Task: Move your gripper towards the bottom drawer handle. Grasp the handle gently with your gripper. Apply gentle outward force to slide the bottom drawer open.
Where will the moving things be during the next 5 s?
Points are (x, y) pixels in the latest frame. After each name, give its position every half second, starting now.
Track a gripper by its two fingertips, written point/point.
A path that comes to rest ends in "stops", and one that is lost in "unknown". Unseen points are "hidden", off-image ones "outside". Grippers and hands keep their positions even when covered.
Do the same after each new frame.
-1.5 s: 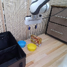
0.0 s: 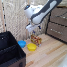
brown fabric drawer: (58, 32) (58, 32) (58, 32) (58, 32) (58, 32) (58, 32) (58, 32) (58, 32) (58, 32) (58, 33) (57, 33)
red and yellow food box: (36, 41) (36, 41) (36, 41) (36, 41) (36, 41) (36, 41) (36, 41) (36, 41) (36, 41) (36, 41) (34, 42)
gripper: (40, 28)/(35, 32) (42, 27)/(38, 32) (45, 27)/(41, 31) (49, 26)/(46, 31) (54, 24)/(51, 29) (55, 26)/(53, 31) (57, 28)/(55, 33) (60, 29)/(58, 34) (60, 30)/(58, 34) (58, 31)/(58, 33) (54, 33)/(54, 34)

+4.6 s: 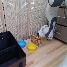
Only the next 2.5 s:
brown fabric drawer: (57, 33) (56, 33) (56, 34) (56, 34) stops
red and yellow food box: (36, 41) (33, 42) (34, 43) (33, 43) (33, 42) (33, 42)
gripper: (58, 31)/(57, 33) (54, 33)/(53, 34) (52, 34)/(51, 35) (51, 34)/(51, 35) (50, 34)/(50, 35) (49, 30)/(48, 34)

